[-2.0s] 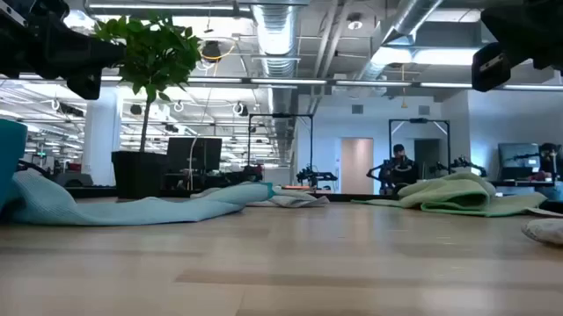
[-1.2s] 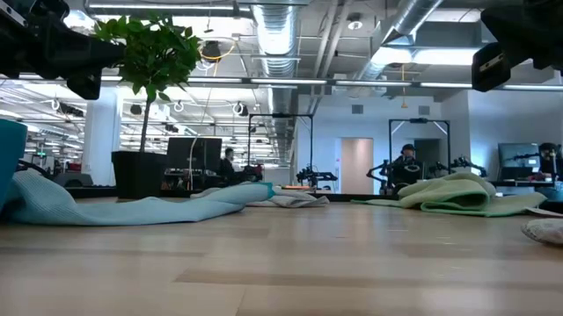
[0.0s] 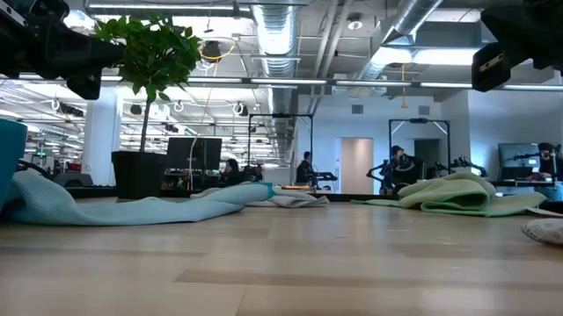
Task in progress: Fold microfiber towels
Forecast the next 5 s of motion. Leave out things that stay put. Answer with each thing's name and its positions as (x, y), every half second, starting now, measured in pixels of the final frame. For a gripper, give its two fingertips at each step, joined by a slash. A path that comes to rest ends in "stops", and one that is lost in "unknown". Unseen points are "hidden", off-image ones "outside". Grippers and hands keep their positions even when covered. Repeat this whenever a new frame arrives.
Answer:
robot's left gripper: (123, 54)/(123, 54) (123, 54)/(123, 54) (123, 54)/(123, 54) (123, 53)/(123, 53) (120, 19)/(120, 19) (140, 29)/(140, 29) (126, 66)/(126, 66) (120, 73)/(120, 73) stops
robot's right gripper: (488, 11)/(483, 15) outside outside outside outside outside outside (306, 74)/(306, 77) (267, 135)/(270, 141) (254, 164)/(260, 166) (267, 178)/(272, 181)

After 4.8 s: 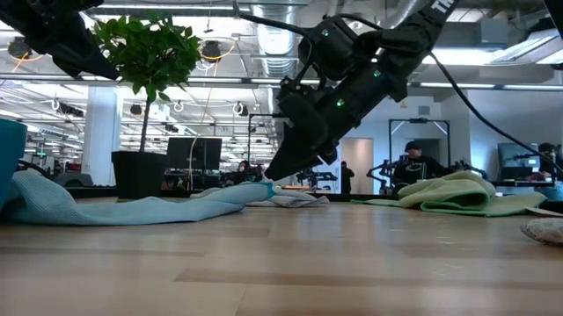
light blue microfiber towel: (128, 205) (128, 205) (128, 205) (128, 205) (128, 205) (129, 204) (134, 204) (185, 194) stops
robot's left gripper: (119, 76)/(119, 76) (119, 76)/(119, 76) (119, 76)/(119, 76) (119, 76)/(119, 76) (119, 76)/(119, 76) (119, 76)/(119, 76) (117, 76)/(117, 76) (124, 96)/(124, 96) (124, 153)/(121, 153) (178, 169)/(173, 170) (192, 193)/(187, 194)
robot's right gripper: (265, 176)/(271, 179) (266, 177)/(271, 181) (266, 178)/(272, 181) (264, 196)/(269, 197) (260, 188)/(264, 190) (253, 179)/(255, 179) (261, 172)/(261, 172) (305, 139)/(305, 139) (310, 134)/(310, 134) stops

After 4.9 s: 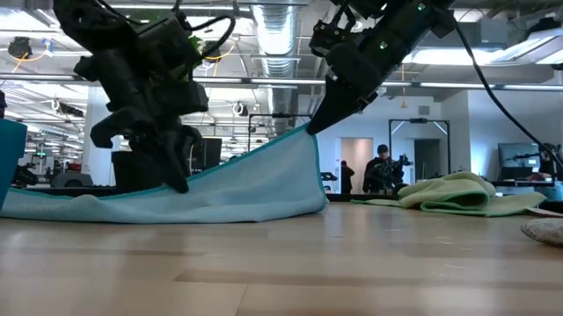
light blue microfiber towel: (186, 193) (185, 193) (184, 192) (182, 192) (179, 191) (178, 190) (182, 186) (205, 163) (246, 131) (278, 110) (275, 121)
robot's left gripper: (195, 190)/(190, 191) (160, 195)/(152, 193) (115, 210)/(105, 209) (85, 212)/(75, 209) (88, 193)/(78, 189) (74, 202)/(64, 200) (75, 204)/(75, 204) (125, 152)/(125, 152) (197, 67)/(197, 67) (225, 26)/(225, 26) (197, 58)/(197, 58)
robot's right gripper: (308, 132)/(308, 132) (309, 133)/(309, 133) (309, 133)/(309, 133) (309, 133)/(309, 133) (309, 133)/(309, 133) (309, 133)/(309, 133) (310, 132)/(311, 132) (329, 84)/(329, 84) (346, 39)/(346, 39) (359, 5)/(360, 5) (373, 55)/(373, 55)

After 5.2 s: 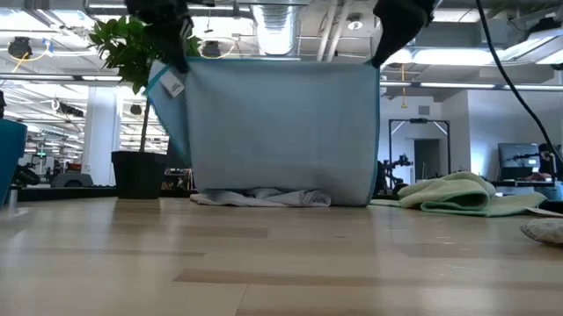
light blue microfiber towel: (273, 132) (246, 156) (211, 172) (214, 176) (218, 180) (226, 180) (227, 190) (226, 199) stops
robot's left gripper: (184, 73)/(184, 73) (113, 119)/(113, 119) (28, 135)/(28, 135) (102, 149)/(102, 149) (135, 153)/(135, 153) (151, 155)/(151, 155) (163, 155)/(163, 155) (165, 154)/(165, 158) (123, 183)/(111, 185) (104, 185)/(90, 188) (103, 184)/(90, 188)
robot's right gripper: (374, 66)/(374, 66) (399, 106)/(399, 106) (420, 144)/(420, 144) (382, 152)/(382, 152) (362, 153)/(363, 153) (361, 155)/(361, 155) (359, 157)/(363, 155) (354, 163)/(363, 156) (356, 163)/(355, 157) (332, 176)/(326, 170) (335, 216)/(328, 204)

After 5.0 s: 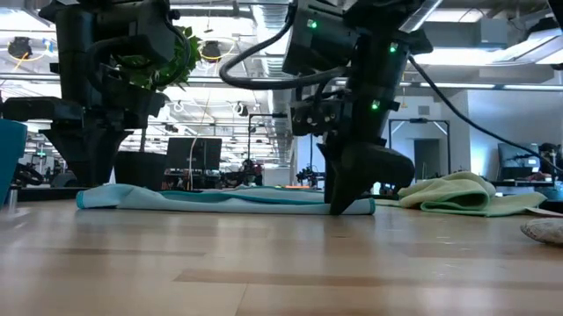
light blue microfiber towel: (225, 200) (230, 200) (231, 198) (219, 193) (195, 190) (178, 185) (170, 178) (169, 180) (169, 181) (167, 181) (162, 183)
robot's left gripper: (103, 184)/(90, 188) (104, 184)/(90, 188) (110, 183)/(99, 187) (110, 182)/(100, 187) (104, 181)/(96, 186) (100, 151)/(94, 152) (100, 135)/(95, 134) stops
robot's right gripper: (335, 216)/(328, 204) (346, 214)/(344, 211) (342, 189)/(341, 188) (279, 157)/(279, 157) (225, 133)/(225, 133) (196, 132)/(196, 132) (165, 115)/(165, 115) (178, 112)/(178, 112) (186, 99)/(187, 99) (171, 112)/(171, 112) (164, 126)/(167, 123)

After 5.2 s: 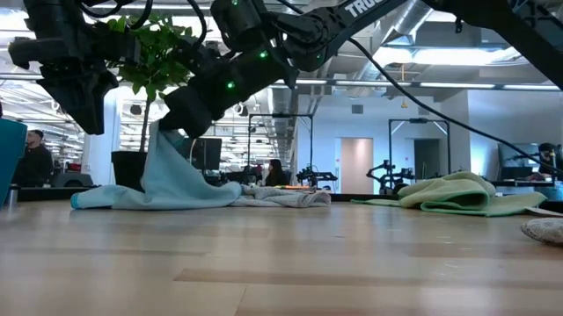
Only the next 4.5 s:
light blue microfiber towel: (160, 185) (155, 193) (155, 193) (155, 193) (155, 195) (154, 193) (149, 187) (145, 187) stops
robot's left gripper: (99, 135)/(93, 135) (98, 135)/(95, 134) (97, 159)/(88, 160) (121, 160)/(113, 163) (110, 180)/(99, 187) (104, 185)/(99, 187) (111, 152)/(111, 152) (98, 163)/(98, 163) (104, 162)/(96, 164) (89, 145)/(76, 147)
robot's right gripper: (159, 126)/(164, 122) (159, 127)/(172, 120) (191, 110)/(200, 106) (195, 114)/(202, 110) (203, 122)/(209, 117) (204, 122)/(210, 118) (214, 109)/(220, 107) (233, 120)/(236, 116) (233, 121)/(236, 117) (246, 104)/(249, 103)

